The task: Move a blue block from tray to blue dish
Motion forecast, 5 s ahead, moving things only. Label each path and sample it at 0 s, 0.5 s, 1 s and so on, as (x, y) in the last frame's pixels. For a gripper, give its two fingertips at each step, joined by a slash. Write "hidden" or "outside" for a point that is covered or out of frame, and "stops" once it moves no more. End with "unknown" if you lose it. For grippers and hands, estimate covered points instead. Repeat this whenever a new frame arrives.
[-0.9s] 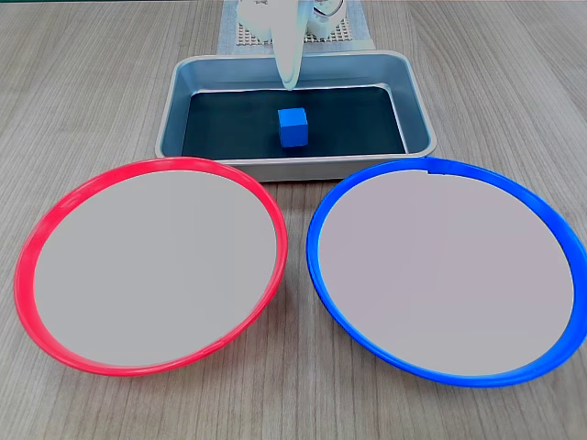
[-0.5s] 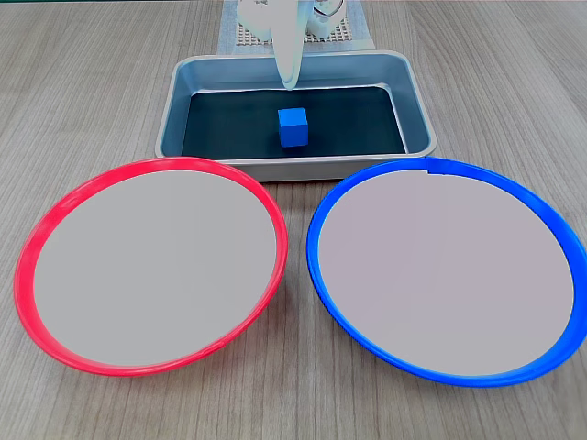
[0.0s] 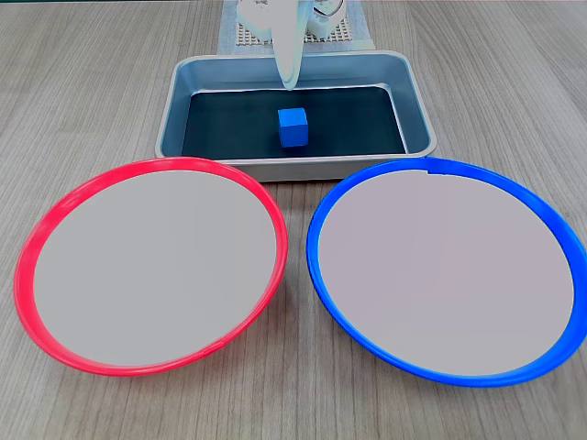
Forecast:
blue block: (293, 127) (293, 127) (293, 127) (293, 127) (293, 127) (293, 127) (303, 125) (427, 100) (455, 278) stops
white gripper: (288, 88)/(292, 87) (288, 88)/(292, 87) (275, 94)/(301, 93) (262, 100)/(311, 100) (255, 109)/(319, 108) (272, 128)/(325, 123) (284, 133)/(320, 130) (402, 122)/(461, 115) (406, 280)/(491, 277) (393, 114)/(407, 110) (320, 97)/(327, 96)

